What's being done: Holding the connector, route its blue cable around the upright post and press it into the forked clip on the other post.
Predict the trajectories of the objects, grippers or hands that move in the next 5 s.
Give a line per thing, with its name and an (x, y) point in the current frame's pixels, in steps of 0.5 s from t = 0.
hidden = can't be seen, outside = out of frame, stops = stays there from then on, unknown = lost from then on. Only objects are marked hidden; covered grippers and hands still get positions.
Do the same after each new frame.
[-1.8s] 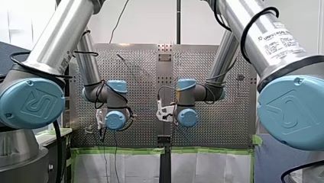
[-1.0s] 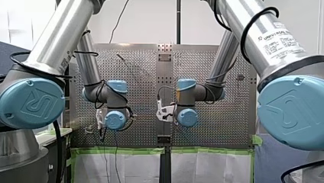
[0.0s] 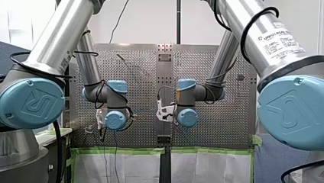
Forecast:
blue cable with connector: (122, 147) (122, 147) (122, 148) (122, 149) (122, 149) (123, 143) (123, 135) (123, 126) (121, 116) (117, 110) (113, 106)
robot's left gripper: (127, 112) (127, 112) (127, 112) (128, 121) (130, 121) (129, 112) (131, 96) (127, 81) (120, 64) (116, 46) (112, 35)
robot's right gripper: (174, 108) (172, 114) (172, 122) (172, 122) (173, 120) (176, 108) (173, 91) (170, 68) (168, 44) (166, 40) (163, 40)

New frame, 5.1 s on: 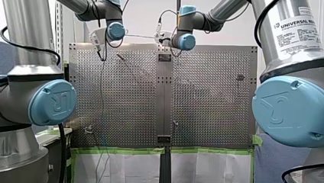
blue cable with connector: (112, 106) (110, 105) (108, 107) (106, 109) (105, 111) (106, 113) (107, 114) (108, 114) (110, 113) (112, 112) (115, 109)
robot's left gripper: (111, 35) (109, 38) (104, 44) (98, 49) (102, 57) (109, 64) (110, 68) (111, 69) stops
robot's right gripper: (163, 39) (161, 35) (158, 43) (154, 50) (155, 53) (158, 58) (158, 67) (157, 75) (158, 86) (159, 93) (164, 106)

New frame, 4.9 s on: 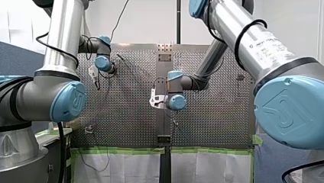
blue cable with connector: (114, 109) (118, 107) (122, 106) (123, 105) (125, 105) (126, 105) (126, 105) (127, 105) (128, 103) stops
robot's right gripper: (163, 101) (166, 119) (173, 139) (178, 144) (191, 154) (193, 161) (191, 156) (191, 148) (193, 135) (194, 129) (196, 129)

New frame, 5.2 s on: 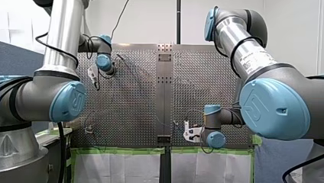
robot's left gripper: (111, 72) (104, 72) (100, 65) (101, 46) (104, 25) (110, 33) (115, 38) (112, 38) (107, 41) (107, 41) (113, 40)

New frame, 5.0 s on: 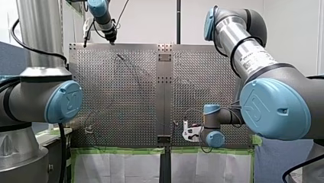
robot's left gripper: (113, 40) (123, 41) (135, 50) (143, 59) (137, 58) (138, 65) (133, 67) (132, 66) (134, 73) (136, 83) (138, 93)

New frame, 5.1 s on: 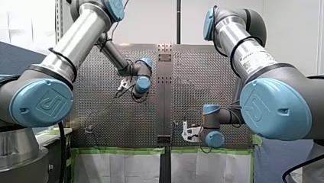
robot's left gripper: (138, 95) (138, 107) (140, 118) (147, 124) (156, 127) (159, 133) (165, 130) (165, 128) (166, 127) stops

